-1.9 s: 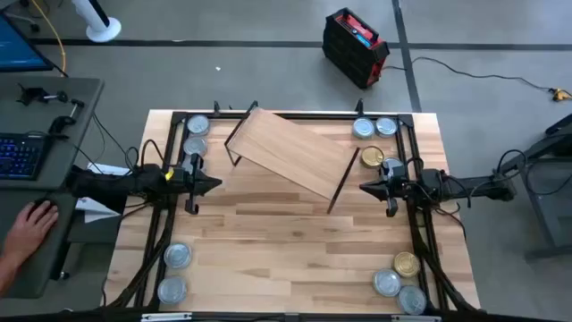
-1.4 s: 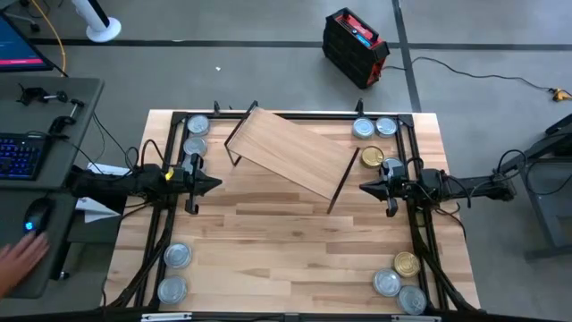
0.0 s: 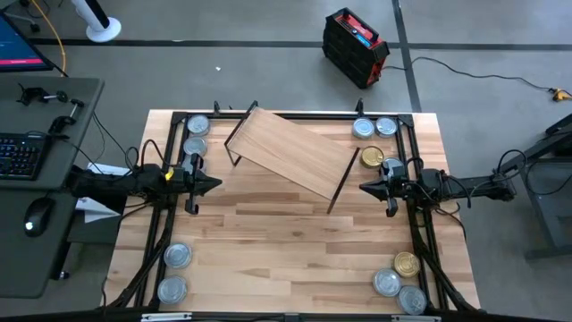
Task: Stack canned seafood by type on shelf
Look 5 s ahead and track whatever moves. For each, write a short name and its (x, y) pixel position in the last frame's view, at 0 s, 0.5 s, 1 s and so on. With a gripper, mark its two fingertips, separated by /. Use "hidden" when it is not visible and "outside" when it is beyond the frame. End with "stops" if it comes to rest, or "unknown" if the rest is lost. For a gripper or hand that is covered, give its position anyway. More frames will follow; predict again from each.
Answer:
wooden shelf with black legs: (291, 155) (291, 155) (291, 155) (291, 155) (291, 155) (291, 155) (291, 155) (291, 155) (282, 155) stops
silver seafood can: (387, 283) (387, 283) (387, 283) (387, 283) (387, 283) (386, 283) (385, 284) (347, 252) (315, 237) (306, 239) (305, 240)
robot's left gripper: (222, 182)/(222, 182) (222, 182)/(222, 182) (222, 182)/(222, 182) (222, 183)/(222, 183) (222, 182)/(222, 182) (222, 182)/(222, 182) (220, 177)/(220, 177) (226, 176)/(226, 176) (259, 197)/(259, 197) (265, 206)/(265, 206) (277, 219)/(277, 219)
robot's right gripper: (359, 187)/(359, 187) (359, 187)/(359, 187) (359, 187)/(359, 187) (404, 167)/(404, 167) (389, 263)/(389, 263) (386, 286)/(386, 286) (384, 282)/(384, 282) (341, 258)/(341, 258) (309, 238)/(309, 238) (312, 250)/(312, 250) (338, 236)/(338, 236)

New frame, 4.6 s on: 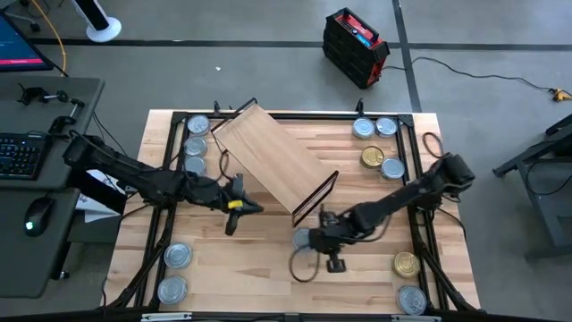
wooden shelf with black legs: (275, 159) (279, 157) (284, 155) stops
silver seafood can: (305, 240) (305, 240) (305, 240) (305, 240) (305, 240) (305, 240) (294, 245) (278, 253) (271, 259) stops
robot's left gripper: (263, 213)/(263, 213) (281, 218)/(281, 218) (305, 208)/(305, 208) (296, 207)/(296, 207) (277, 233)/(277, 233) (263, 243)/(263, 244) (250, 253)/(250, 253) (258, 245)/(258, 245) (262, 248)/(262, 248) (253, 254)/(253, 255) (256, 256)/(256, 256)
robot's right gripper: (321, 249)/(321, 249) (338, 234)/(338, 234) (339, 233)/(339, 233) (327, 240)/(327, 240) (311, 242)/(311, 242) (306, 236)/(306, 236) (308, 239)/(308, 239) (276, 254)/(276, 254) (310, 243)/(310, 243) (297, 265)/(297, 265) (289, 257)/(289, 257)

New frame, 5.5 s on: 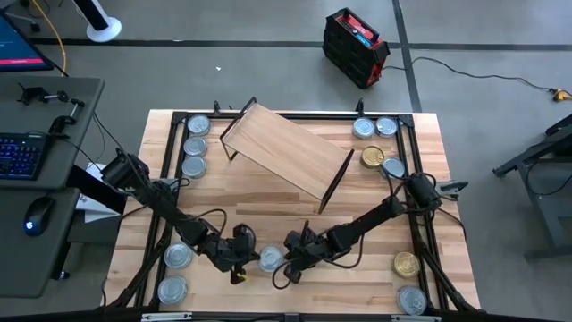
silver seafood can: (271, 259) (259, 259) (264, 256) (267, 250) hidden hidden hidden hidden hidden (324, 154) (324, 154)
robot's left gripper: (259, 258)/(259, 258) (255, 252)/(255, 252) (240, 242)/(240, 242) (236, 250)/(236, 250) (240, 244)/(242, 256) (240, 253)/(240, 268) (238, 207)/(238, 225) (243, 190)/(245, 208) (247, 197)/(249, 214) (248, 195)/(250, 211) (242, 193)/(242, 210)
robot's right gripper: (284, 258)/(284, 258) (276, 259)/(276, 259) (271, 258)/(271, 257) (276, 256)/(270, 237) (279, 253)/(271, 234) (279, 250)/(272, 234) (273, 220)/(272, 213) (331, 158)/(334, 152) (325, 154)/(327, 148) (324, 170)/(328, 155) (315, 184)/(322, 168)

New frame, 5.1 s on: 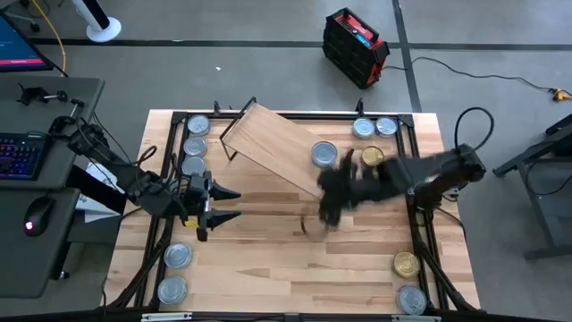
silver seafood can: (391, 168) (391, 168) hidden hidden hidden hidden hidden (325, 252) (282, 254) (274, 254) (274, 254)
robot's left gripper: (241, 197)/(241, 213) (242, 195)/(242, 210) (243, 191)/(243, 204) (243, 191)/(243, 204) (243, 188)/(243, 202) (243, 186)/(244, 200) (243, 187)/(244, 202) (242, 190)/(243, 205) (242, 189)/(243, 204) (261, 224)/(264, 239) (268, 245)/(269, 252)
robot's right gripper: (315, 205)/(321, 191) (369, 225)/(369, 225) (389, 173)/(389, 173) (390, 167)/(390, 167) (387, 172)/(387, 172) (375, 193)/(375, 193) (358, 235)/(358, 235) (316, 260)/(316, 260) (266, 252)/(266, 252) (311, 256)/(311, 256) (305, 266)/(305, 266)

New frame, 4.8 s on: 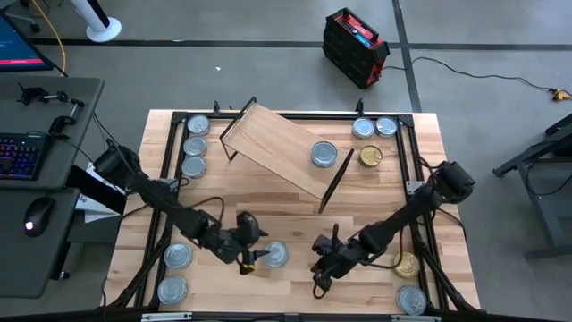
silver seafood can: (274, 254) (274, 254) (274, 254) (274, 255) (270, 258) (262, 263) (255, 268) hidden hidden hidden hidden
robot's left gripper: (268, 238)/(270, 253) (267, 247)/(267, 247) (268, 253)/(268, 253) (267, 254)/(267, 254) (265, 255)/(265, 255) (256, 247)/(256, 247) (234, 257)/(234, 257) (224, 273)/(224, 273) (229, 267)/(229, 267) (243, 232)/(243, 232) (254, 221)/(254, 221)
robot's right gripper: (311, 271)/(311, 271) (298, 251)/(298, 251) (296, 246)/(296, 246) (288, 249)/(288, 249) (274, 253)/(274, 253) (265, 250)/(265, 250) (261, 269)/(261, 259) (262, 277)/(255, 258) (265, 265)/(263, 258) (286, 197)/(287, 189) (313, 178)/(316, 172)

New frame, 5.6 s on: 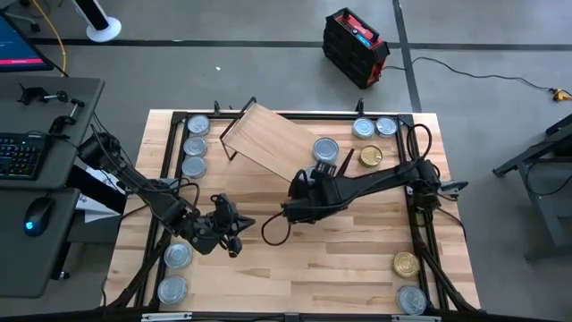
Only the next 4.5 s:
robot's left gripper: (255, 222)/(255, 222) (255, 223)/(255, 223) (258, 231)/(258, 231) (256, 234)/(256, 234) (256, 233)/(256, 233) (256, 233)/(256, 233) (256, 233)/(256, 233) (256, 232)/(256, 232) (258, 227)/(258, 227) (258, 227)/(258, 227)
robot's right gripper: (308, 192)/(313, 178) (306, 165)/(316, 151) (318, 132)/(318, 132) (314, 139)/(314, 139) (318, 140)/(318, 140) (328, 145)/(328, 145) (332, 148)/(332, 148) (316, 175)/(316, 175) (318, 180)/(318, 180) (322, 177)/(322, 177)

